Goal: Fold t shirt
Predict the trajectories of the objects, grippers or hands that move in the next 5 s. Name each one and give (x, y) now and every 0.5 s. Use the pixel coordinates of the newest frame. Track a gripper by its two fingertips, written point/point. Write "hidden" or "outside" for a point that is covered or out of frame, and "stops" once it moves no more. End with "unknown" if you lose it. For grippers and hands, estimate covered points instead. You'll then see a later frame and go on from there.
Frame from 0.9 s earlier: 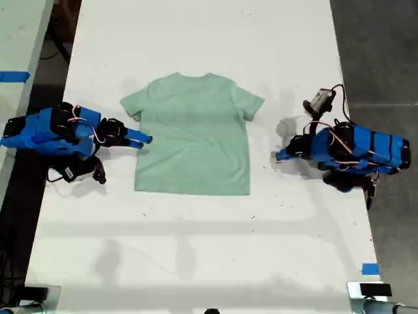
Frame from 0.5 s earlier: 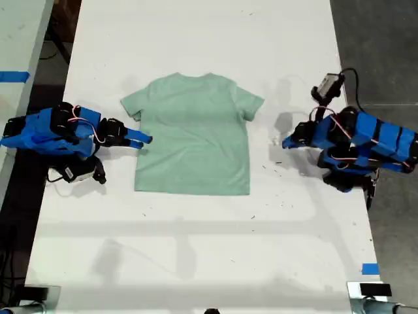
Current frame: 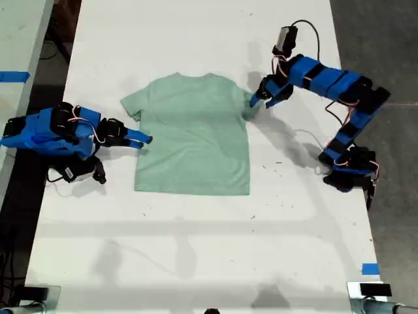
robot's right gripper: (264, 101)/(275, 104) (262, 98)/(263, 99) (220, 112)/(220, 112) (230, 99)/(235, 100) (274, 134)/(274, 134) (283, 146)/(284, 146) (283, 147)/(284, 147) stops

